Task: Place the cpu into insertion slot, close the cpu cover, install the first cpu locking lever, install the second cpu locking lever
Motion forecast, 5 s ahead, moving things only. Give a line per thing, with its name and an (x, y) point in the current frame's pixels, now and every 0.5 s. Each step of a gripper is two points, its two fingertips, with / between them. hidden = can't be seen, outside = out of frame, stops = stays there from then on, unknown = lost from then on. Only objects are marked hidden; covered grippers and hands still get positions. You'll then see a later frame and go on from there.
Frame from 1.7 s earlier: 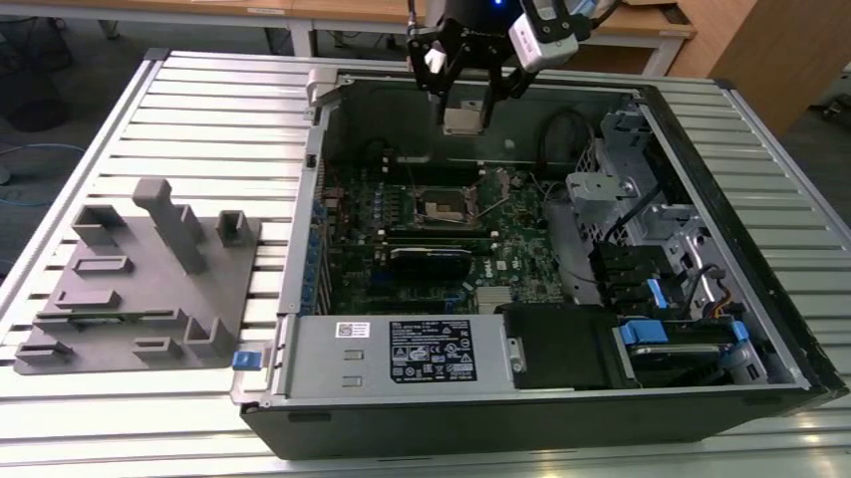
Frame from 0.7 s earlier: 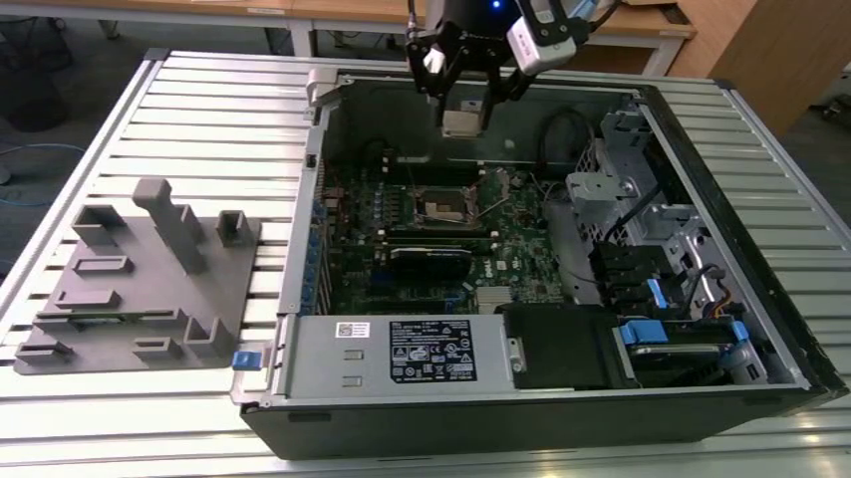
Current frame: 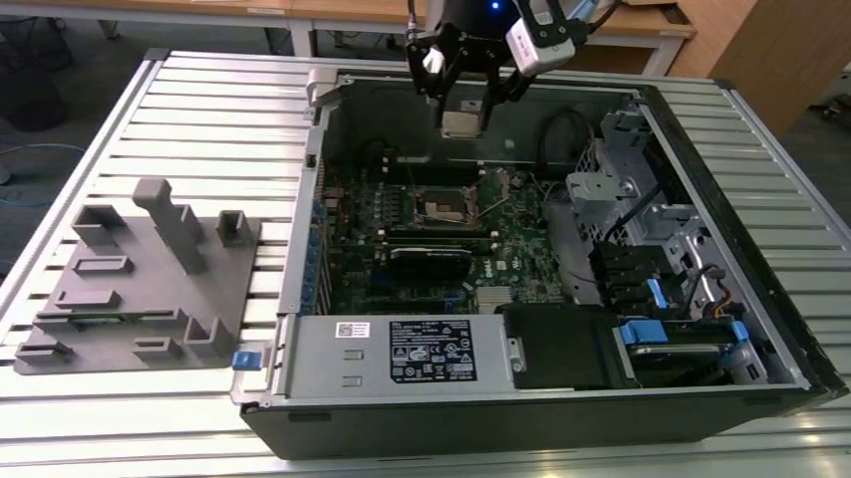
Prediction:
square silver CPU: (460, 125) (458, 129) (457, 132) (456, 133) (455, 134) (453, 135) (453, 136) stops
gripper: (478, 141)/(441, 140) (476, 144)/(440, 143) (475, 148)/(438, 147) (473, 149)/(437, 148) (472, 150)/(436, 149) (471, 151)/(435, 150) stops

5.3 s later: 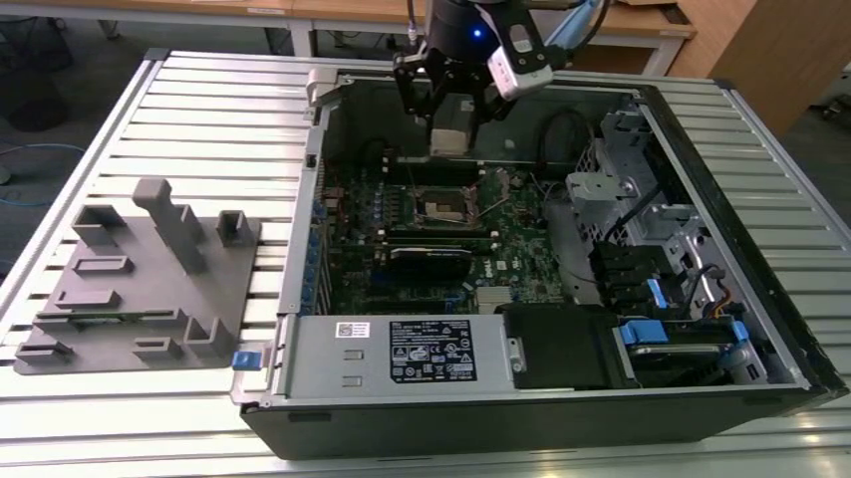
square silver CPU: (448, 142) (448, 143) (448, 144) (448, 146) (447, 150) (447, 152) (447, 154) (447, 156) stops
gripper: (467, 157)/(431, 156) (466, 158)/(431, 157) (466, 158)/(430, 157) (465, 161)/(430, 160) (465, 163)/(430, 163) (465, 165)/(430, 164) (464, 167)/(430, 166) (464, 170)/(429, 169) stops

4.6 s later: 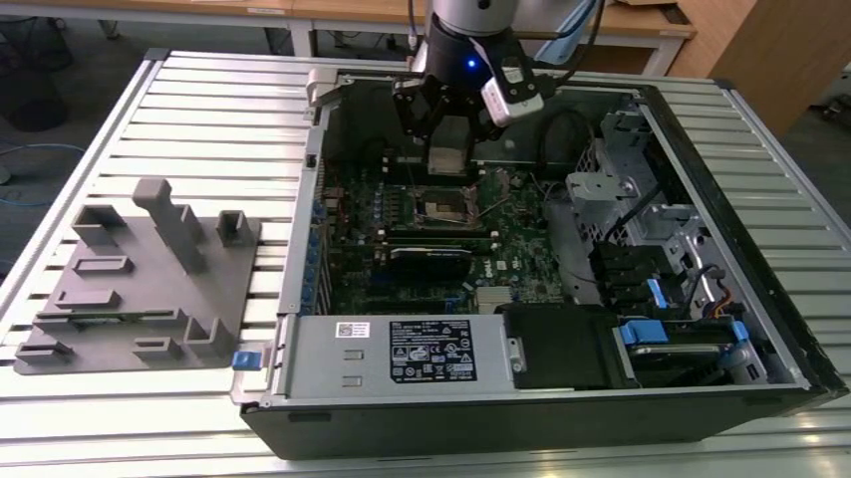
gripper: (463, 173)/(429, 172) (463, 175)/(429, 174) (463, 176)/(429, 176) (463, 177)/(429, 176) (462, 178)/(428, 177) (462, 182)/(429, 181) (462, 185)/(429, 185) stops

